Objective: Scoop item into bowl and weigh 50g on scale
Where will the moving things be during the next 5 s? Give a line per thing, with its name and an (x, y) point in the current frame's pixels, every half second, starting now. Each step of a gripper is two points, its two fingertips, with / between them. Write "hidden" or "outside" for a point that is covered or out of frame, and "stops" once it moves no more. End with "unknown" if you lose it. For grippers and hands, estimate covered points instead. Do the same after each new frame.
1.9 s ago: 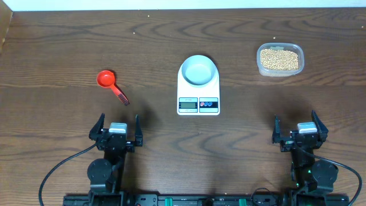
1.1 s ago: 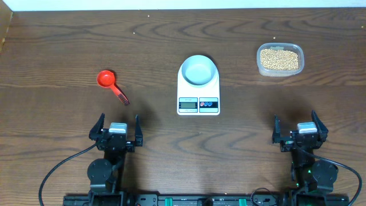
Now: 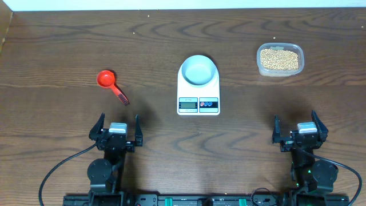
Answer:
robot's left gripper: (105, 115)/(136, 118) (105, 115)/(136, 118) (103, 115)/(134, 117) (87, 113)/(120, 107) (90, 84)/(122, 78) (90, 82)/(121, 77) (97, 75)/(128, 72) (97, 63)/(127, 59) (98, 63)/(128, 59) (96, 58)/(126, 54) (92, 54)/(123, 49)
robot's right gripper: (277, 116)/(311, 112) (277, 116)/(311, 112) (277, 116)/(311, 112) (276, 116)/(311, 112) (277, 116)/(311, 112) (277, 116)/(311, 112) (277, 116)/(311, 112) (282, 115)/(317, 114) (284, 115)/(319, 114) (284, 115)/(319, 114) (294, 110)/(331, 114)

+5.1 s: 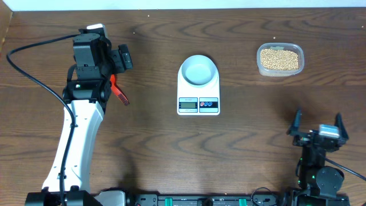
robot's left gripper: (92, 54)/(122, 49) (92, 53)/(122, 48) (89, 53)/(119, 44) (90, 63)/(119, 49) (104, 74)/(130, 60) (110, 88)/(126, 74) (106, 82)/(113, 76) (87, 77)/(95, 72) (99, 84)/(108, 80) (100, 81)/(106, 78) (104, 81)/(105, 80)
robot's right gripper: (299, 109)/(336, 114) (311, 87)/(352, 89) (313, 21)/(352, 7) (308, 10)/outside (294, 20)/outside (296, 20)/outside (293, 22)/(318, 1) (285, 21)/(311, 3) (281, 28)/(305, 20) (275, 27)/(299, 20) (276, 27)/(300, 21)

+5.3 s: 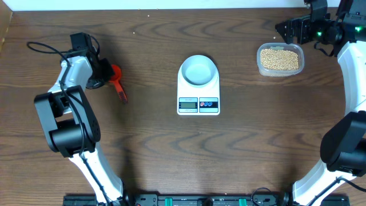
red measuring scoop: (116, 81) (119, 53) (149, 28) (180, 3) (187, 5) (191, 6) (192, 8) (195, 9) (198, 9) (203, 9) (206, 10)
robot's left gripper: (105, 78)/(106, 77) (106, 54)/(107, 53) (148, 15)/(148, 14) (170, 6)/(170, 5) (180, 8)/(180, 8) (184, 13)/(184, 12) (184, 13)/(184, 12) (187, 15)/(187, 14) (190, 16)/(190, 16) (190, 21)/(190, 11) (185, 20)/(185, 7)
robot's right gripper: (276, 27)/(300, 20) (283, 11)/(301, 11) (243, 1)/(255, 3) (219, 12)/(224, 12) (206, 17)/(210, 17) (213, 17)/(220, 16) (212, 15)/(220, 14) (211, 16)/(216, 14) (213, 14)/(213, 14) (221, 11)/(221, 11) (219, 13)/(219, 13)

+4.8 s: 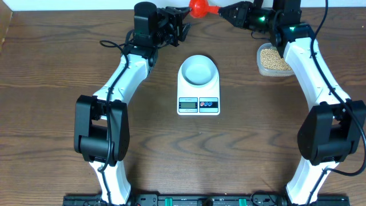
red measuring scoop: (208, 9) (204, 11) (204, 11) (204, 11) (201, 13) (202, 15) (203, 17) (204, 19) (205, 18) (221, 13) (247, 7)
robot's left gripper: (188, 21)/(188, 8) (181, 18)/(182, 6) (184, 17)/(186, 7) (188, 16)/(191, 11) (188, 14)/(189, 13) (188, 16)/(189, 15) (191, 18)/(191, 17) (192, 20)/(193, 19) (190, 24)/(196, 15) (183, 27)/(193, 9) (161, 19)/(182, 9)
robot's right gripper: (220, 12)/(220, 12) (218, 14)/(218, 14) (219, 14)/(219, 14) (218, 15)/(218, 15) (210, 18)/(214, 19) (210, 16)/(215, 18) (211, 17)/(214, 18) (211, 17)/(214, 17) (211, 18)/(211, 18) (247, 3)/(247, 3) (258, 5)/(258, 5)

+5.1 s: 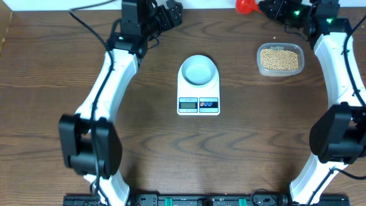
red measuring scoop: (252, 6) (267, 6) (283, 6) (292, 7) (297, 8) (305, 9) stops
robot's left gripper: (157, 16)/(180, 7) (185, 63)/(213, 66) (196, 82)/(224, 86) (207, 90)/(232, 99) (204, 97)/(229, 107) (204, 103)/(228, 112) stops
robot's right gripper: (261, 4)/(261, 4) outside (292, 4)/(292, 4) (294, 5)/(294, 5) (302, 7)/(302, 7) (311, 8)/(311, 8) stops

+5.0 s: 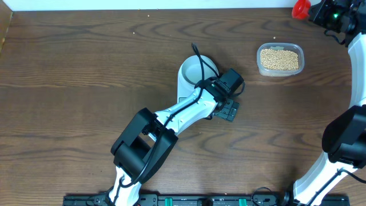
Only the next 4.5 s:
red measuring scoop: (307, 10) (307, 10) (306, 11) (306, 11) (305, 11) (304, 11) (304, 11) (305, 11) (305, 10) (312, 25)
robot's left gripper: (205, 103)/(229, 113) (203, 104)/(227, 114) (204, 103)/(227, 113) (202, 102)/(225, 112) (211, 78)/(238, 89) (166, 72)/(194, 82) (165, 78)/(193, 91) stops
robot's right gripper: (312, 9)/(312, 9) (311, 9)/(311, 9) (311, 10)/(311, 10) (311, 10)/(311, 10) (309, 10)/(309, 10) (309, 10)/(309, 10) (308, 9)/(308, 9) (308, 10)/(308, 10) (309, 9)/(309, 9) (322, 20)/(322, 20)

